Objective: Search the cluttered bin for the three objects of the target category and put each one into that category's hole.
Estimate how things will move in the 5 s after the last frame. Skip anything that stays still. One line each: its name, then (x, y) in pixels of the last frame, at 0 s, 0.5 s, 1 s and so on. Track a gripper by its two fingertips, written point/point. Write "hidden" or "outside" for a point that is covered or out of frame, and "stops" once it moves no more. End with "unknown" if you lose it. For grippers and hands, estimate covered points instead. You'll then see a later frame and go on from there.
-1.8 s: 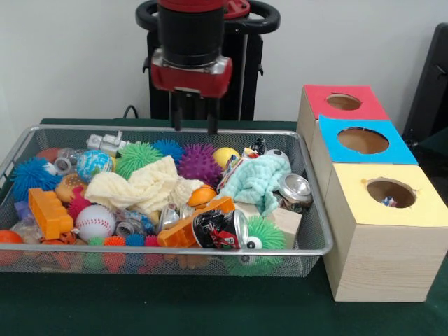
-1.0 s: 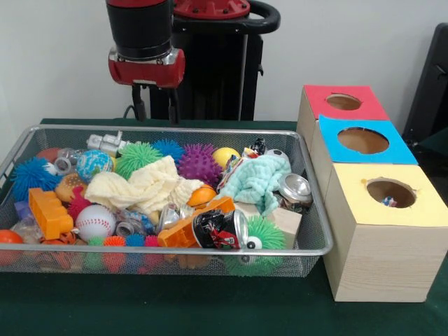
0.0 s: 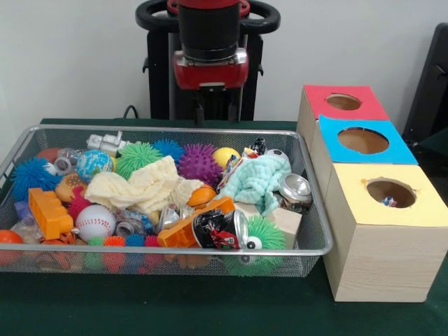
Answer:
gripper: (219, 123)/(193, 125) (257, 124)/(231, 126) (258, 123)/(232, 125) (258, 130)/(231, 132) (255, 150)/(227, 152) (242, 167)/(215, 169) (233, 168)/(206, 170) (229, 166)/(204, 168) (229, 162)/(204, 165) (234, 161)/(211, 164) (250, 165)/(227, 170)

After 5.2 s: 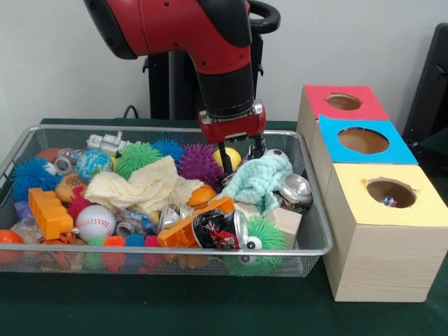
crumpled polka-dot paper: (241, 174) (241, 176) (242, 176) (242, 176) (243, 174) (240, 154) (240, 138) (248, 120) (257, 104) (295, 109) (370, 118)
gripper: (254, 167)/(231, 172) (258, 168)/(236, 174) (254, 172)/(242, 175) (250, 174)/(250, 174) (251, 172)/(251, 172) (234, 152)/(234, 152) (233, 137)/(233, 137) (239, 113)/(239, 113) (248, 93)/(248, 93) (294, 88)/(294, 88) (381, 93)/(381, 93)

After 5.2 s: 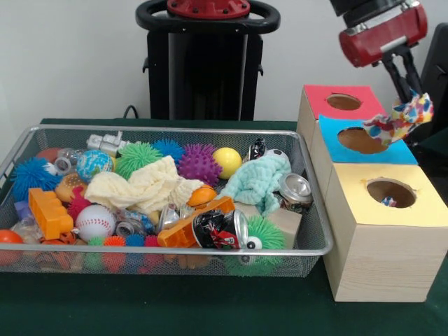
crumpled polka-dot paper: (400, 121) (409, 129) (387, 140) (382, 147) (389, 153) (404, 166) (414, 175) (414, 182) (407, 186) (396, 185) (391, 184)
gripper: (387, 94)/(387, 94) (427, 104)/(427, 104) (403, 119)/(403, 119) (389, 126)/(389, 126) (393, 126)/(393, 126) (409, 135)/(409, 135) (417, 156)/(417, 156) (411, 174)/(411, 174) (398, 181)/(398, 181) (374, 186)/(374, 186) (363, 191)/(363, 191)

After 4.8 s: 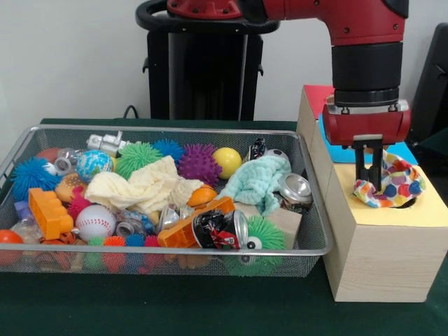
crumpled polka-dot paper: (391, 183) (393, 186) (393, 192) (393, 193) (393, 190) (398, 187) (401, 185) (401, 185) (402, 184) (411, 179) (412, 177)
gripper: (363, 191)/(363, 191) (366, 197)/(366, 197) (365, 204)/(365, 204) (365, 206)/(365, 206) (366, 203)/(366, 203) (372, 198)/(372, 198) (374, 197)/(374, 197) (374, 196)/(374, 196) (375, 197)/(375, 197) (384, 193)/(384, 193) (389, 187)/(389, 187)

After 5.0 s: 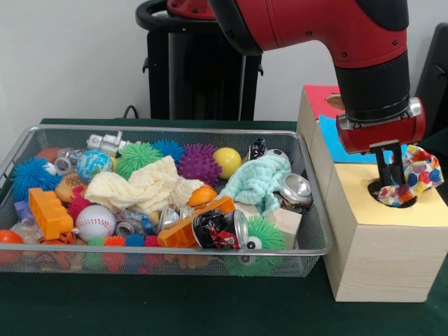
crumpled polka-dot paper: (412, 177) (412, 177) (409, 178) (406, 181) (402, 187) (401, 192) stops
gripper: (389, 187)/(389, 187) (389, 186)/(389, 186) (385, 189)/(385, 189) (379, 193)/(379, 193) (377, 210)/(377, 210) (379, 225)/(379, 225) (378, 226)/(378, 226) stops

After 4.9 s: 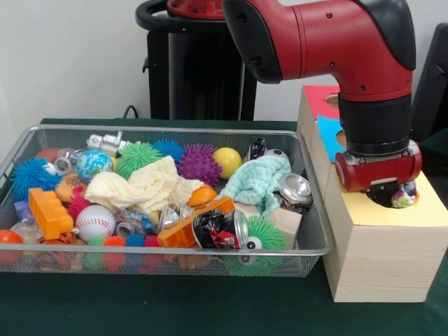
crumpled polka-dot paper: (402, 193) (403, 190) (404, 182) (405, 188) (405, 188) (405, 188) (401, 187) stops
gripper: (381, 227)/(376, 228) (380, 221)/(375, 222) (388, 194)/(370, 198) (388, 201)/(370, 203) (386, 204)/(369, 206) (385, 207)/(368, 209) (365, 212)/(365, 212) (364, 216)/(364, 216) (365, 206)/(365, 206) (366, 178)/(366, 178) (342, 162)/(342, 162)

